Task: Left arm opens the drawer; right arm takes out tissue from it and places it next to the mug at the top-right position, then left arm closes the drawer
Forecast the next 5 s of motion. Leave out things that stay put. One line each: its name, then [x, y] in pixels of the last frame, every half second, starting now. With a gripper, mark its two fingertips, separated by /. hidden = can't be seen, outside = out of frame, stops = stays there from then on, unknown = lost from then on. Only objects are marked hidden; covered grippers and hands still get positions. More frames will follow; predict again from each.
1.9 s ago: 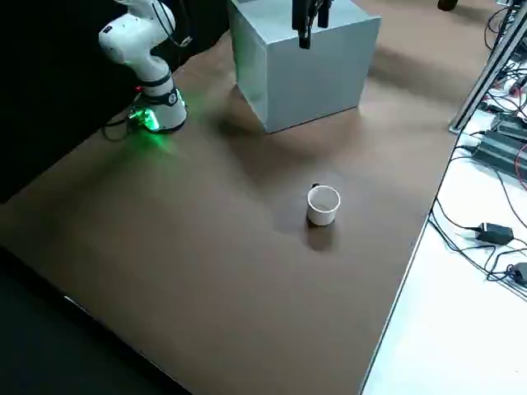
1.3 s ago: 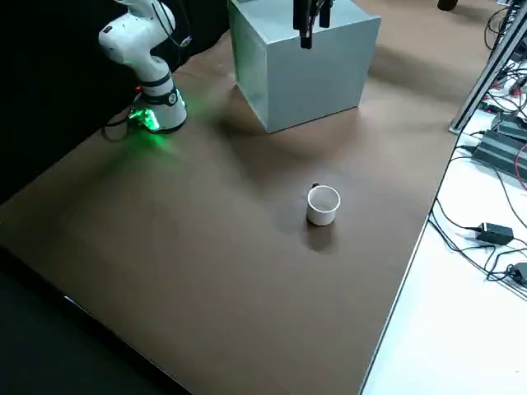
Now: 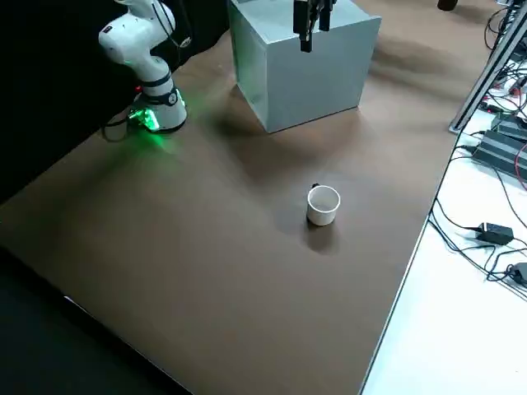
right gripper: outside [371, 16]/[375, 2] [367, 23]/[368, 11] [362, 33]/[359, 23] [358, 41]/[352, 33] [357, 41]/[351, 33] [356, 40]/[351, 34] stops

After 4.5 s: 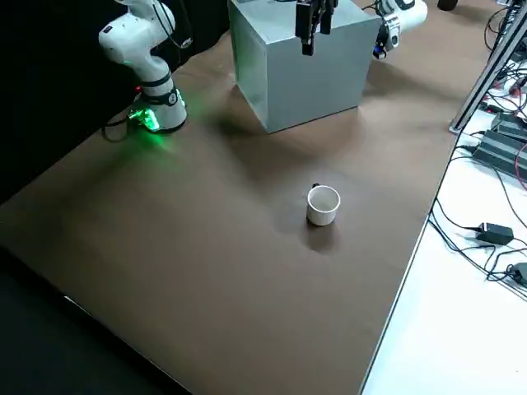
wooden drawer with grey front: hidden hidden hidden hidden hidden hidden [343, 34] [366, 28] [372, 26] [376, 24] [380, 23]
left gripper: [308, 54]/[325, 33] [306, 56]/[323, 34] [303, 57]/[322, 36] [301, 58]/[320, 37] [301, 58]/[321, 37] [301, 58]/[321, 37] [302, 58]/[322, 37] [308, 55]/[326, 33] [327, 41]/[342, 21] [347, 27]/[359, 9] [363, 16]/[371, 0]
right gripper: [356, 38]/[351, 32] [355, 37]/[351, 32] [355, 36]/[351, 31] [355, 35]/[351, 31] [354, 35]/[351, 32] [357, 34]/[355, 31] [365, 32]/[362, 30] [387, 26]/[385, 23] [394, 23]/[391, 20] [399, 21]/[396, 18] [403, 20]/[399, 16]

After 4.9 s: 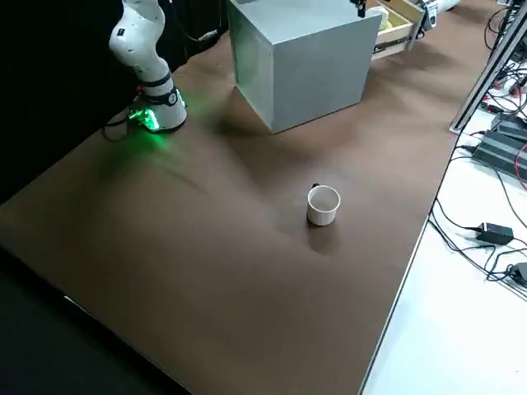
green tissue pack: [376, 21] [376, 21] [376, 21] [376, 21] [376, 21] [376, 21] [376, 21] [377, 22] [379, 13] [382, 5] [392, 1]
left gripper: [361, 16]/[371, 0] [367, 15]/[370, 0] [373, 13]/[369, 0] [379, 12]/[368, 0] [383, 13]/[369, 5] [387, 14]/[370, 10] [385, 18]/[371, 14] [381, 21]/[371, 16] outside outside outside

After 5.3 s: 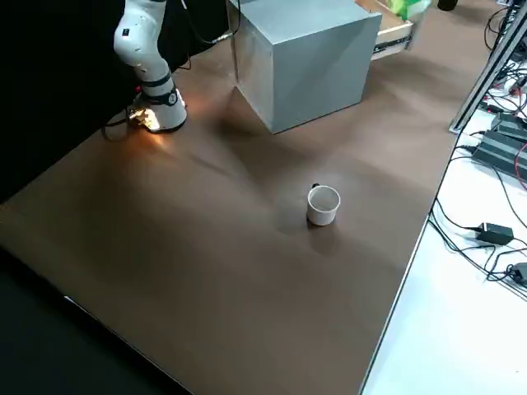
green tissue pack: [407, 2] [383, 60] [359, 119] [355, 144] [355, 163] [355, 179] stops
wooden drawer with grey front: [380, 23] hidden hidden hidden hidden [345, 35] hidden hidden hidden hidden hidden
left gripper: outside outside [358, 123]/[364, 114] [357, 139]/[363, 130] [356, 159]/[361, 150] [355, 167]/[361, 156] [357, 131]/[368, 112] [348, 106]/[363, 83] [332, 87]/[348, 65] [316, 69]/[333, 47] [312, 65]/[330, 44]

